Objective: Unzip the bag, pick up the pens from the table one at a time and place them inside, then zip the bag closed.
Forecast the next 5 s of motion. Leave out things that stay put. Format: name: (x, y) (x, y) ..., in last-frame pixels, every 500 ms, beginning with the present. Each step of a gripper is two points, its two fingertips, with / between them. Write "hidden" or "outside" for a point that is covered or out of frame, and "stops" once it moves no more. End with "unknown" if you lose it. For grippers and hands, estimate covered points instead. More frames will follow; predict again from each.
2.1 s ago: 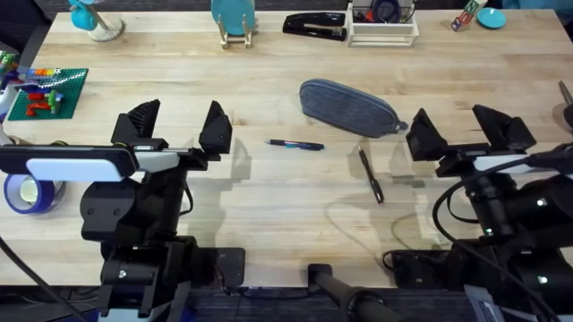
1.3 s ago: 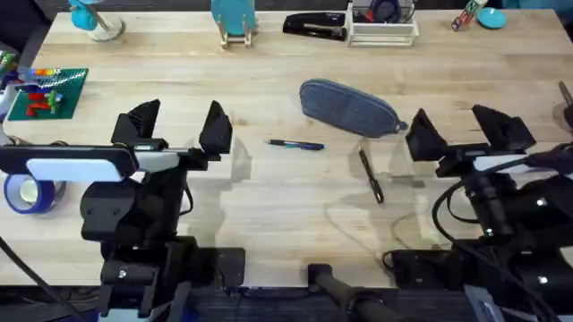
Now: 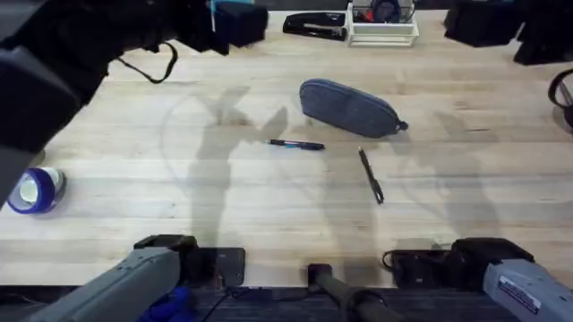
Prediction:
robot's left gripper: outside/(256, 10) outside/(287, 40) (289, 16)/(296, 57) (305, 39)/(309, 75) (316, 64)/(318, 95) (317, 77)/(320, 105) (317, 76)/(322, 105) (318, 82)/(321, 98) (319, 90)/(319, 90) stops
robot's right gripper: (446, 14)/(504, 12) (434, 28)/(488, 27) (433, 29)/(486, 27) (433, 29)/(486, 27) (433, 30)/(486, 28) (431, 37)/(484, 34) (431, 38)/(484, 34) (431, 38)/(484, 34) (431, 38)/(484, 35) (434, 70)/(487, 62) (473, 84)/(524, 73)

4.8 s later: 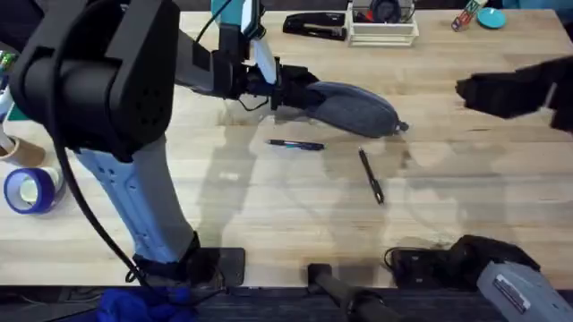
robot's right gripper: (456, 80)/(510, 69) (476, 76)/(522, 57) (492, 82)/(552, 61) (473, 85)/(512, 60) (453, 112)/(469, 81) (435, 118)/(447, 86) (421, 128)/(433, 98) (413, 135)/(426, 105) (408, 135)/(419, 105) (398, 141)/(407, 111) (392, 141)/(400, 112)

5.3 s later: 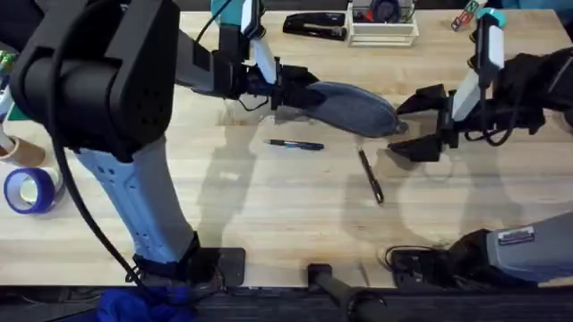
robot's right gripper: (385, 143)/(391, 112) (386, 138)/(389, 121) (387, 130)/(387, 129) (387, 131)/(387, 131) (393, 124)/(393, 124) (397, 119)/(397, 119) (393, 114)/(393, 113) (377, 99)/(377, 99) (364, 90)/(364, 90) (354, 83)/(354, 82) (336, 83)/(336, 82)

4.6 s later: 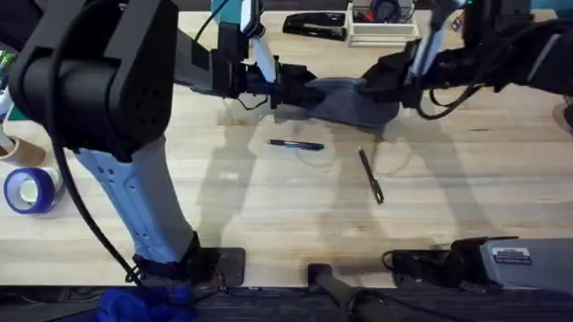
robot's left gripper: (319, 88)/(319, 88) (319, 89)/(319, 89) (319, 88)/(319, 88) (318, 88)/(318, 88) (319, 89)/(319, 89) (319, 89)/(319, 89) (318, 86)/(319, 91) (317, 76)/(322, 103) (306, 68)/(320, 88) (295, 64)/(316, 81) (272, 79)/(302, 100)
robot's right gripper: (350, 84)/(350, 83) (332, 82)/(333, 82) (316, 80)/(316, 80) (306, 83)/(306, 83) (297, 98)/(308, 59) (305, 95)/(314, 55) (339, 88)/(345, 58) (340, 91)/(348, 63) (341, 88)/(351, 60) (348, 80)/(361, 56) (348, 76)/(362, 57)

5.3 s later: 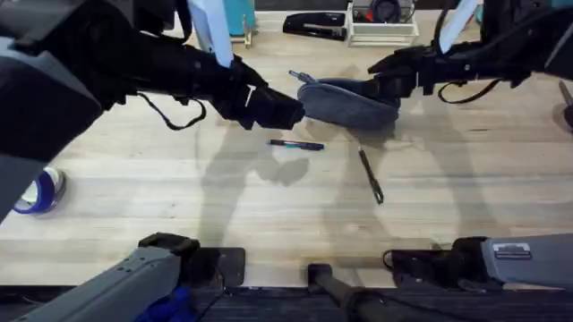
robot's right gripper: (349, 82)/(364, 69) (353, 65)/(377, 42) (374, 66)/(405, 39) (390, 56)/(394, 53) (384, 63)/(384, 63) (377, 71)/(377, 71) (368, 81)/(368, 81) (359, 90)/(359, 90) (353, 95)/(353, 95) (337, 104)/(360, 86) (337, 104)/(360, 86)

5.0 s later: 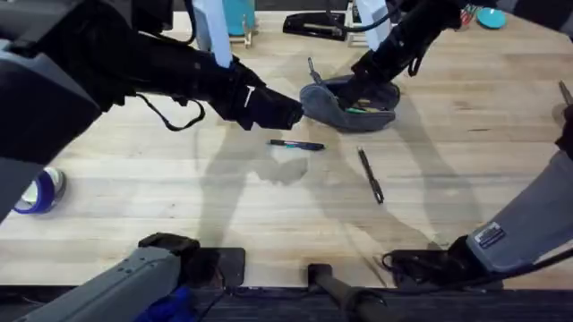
robot's right gripper: (337, 104)/(360, 86) (340, 107)/(363, 89) (351, 96)/(377, 78) (367, 90)/(400, 75) (380, 84)/(420, 69) (395, 113)/(440, 97) (371, 144)/(413, 134) (355, 159)/(396, 152) (349, 168)/(389, 162) (350, 174)/(387, 169) (368, 173)/(368, 173)

